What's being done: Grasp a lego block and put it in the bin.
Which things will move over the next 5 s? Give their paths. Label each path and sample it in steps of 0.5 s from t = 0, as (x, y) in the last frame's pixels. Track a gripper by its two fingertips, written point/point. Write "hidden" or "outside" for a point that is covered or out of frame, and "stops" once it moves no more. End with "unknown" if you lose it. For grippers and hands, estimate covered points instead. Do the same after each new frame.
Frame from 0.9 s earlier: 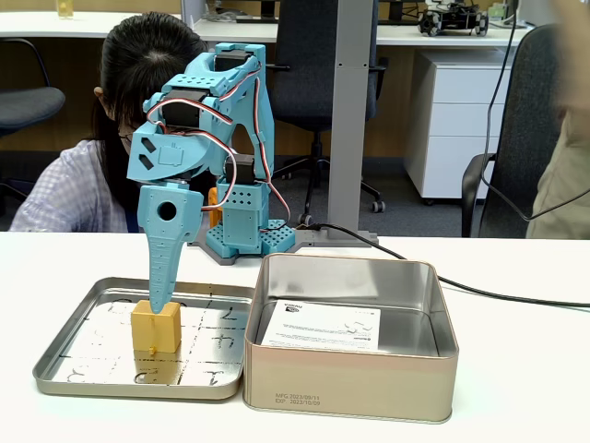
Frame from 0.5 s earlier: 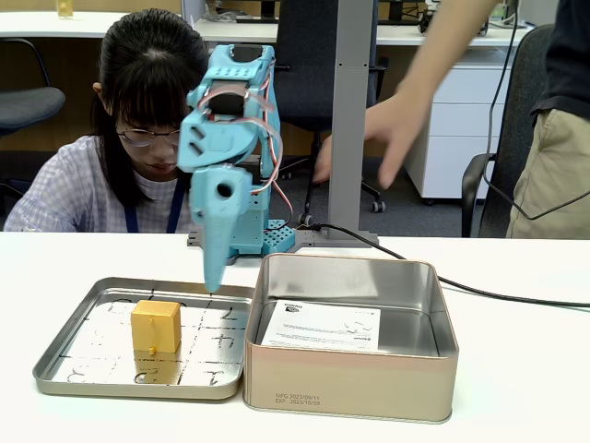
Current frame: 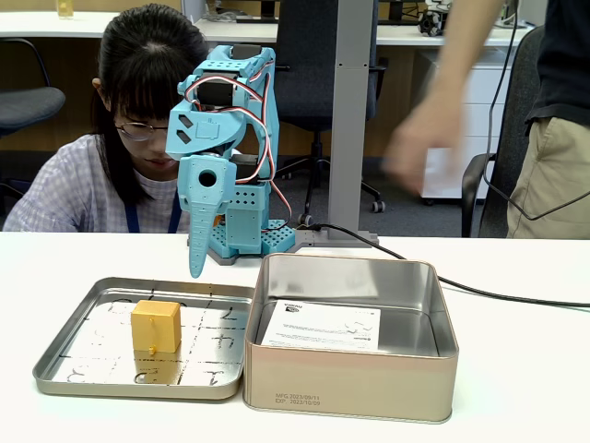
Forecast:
gripper: (199, 285)/(205, 287) (193, 280)/(200, 281) (173, 274)/(185, 272) (148, 257)/(166, 257) (161, 260)/(178, 259) (156, 264)/(172, 264) (151, 287)/(171, 285) (142, 325)/(165, 319) (144, 346)/(165, 336) (149, 354)/(170, 341) (151, 365)/(171, 350)

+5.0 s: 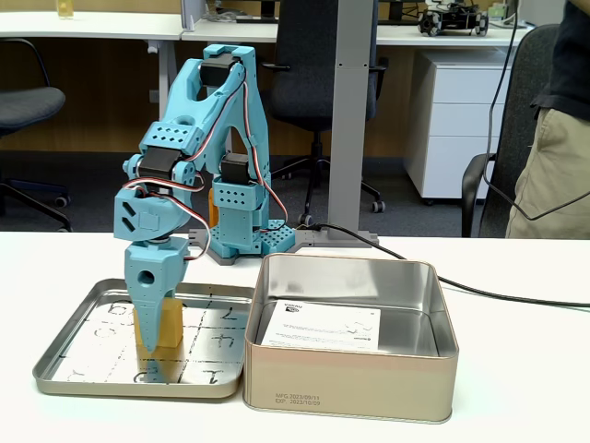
yellow lego block: (158, 322) (159, 303) (160, 285) (159, 255) (246, 209) (325, 248) (317, 301) (316, 323) stops
gripper: (151, 365)/(171, 350) (153, 365)/(161, 357) (153, 353)/(159, 348) (137, 295)/(143, 293) (237, 241)/(238, 242) (337, 273)/(331, 273) (322, 351)/(317, 346) (322, 358)/(317, 352) (319, 329)/(301, 321) (168, 250)/(173, 256) (135, 324)/(136, 325)

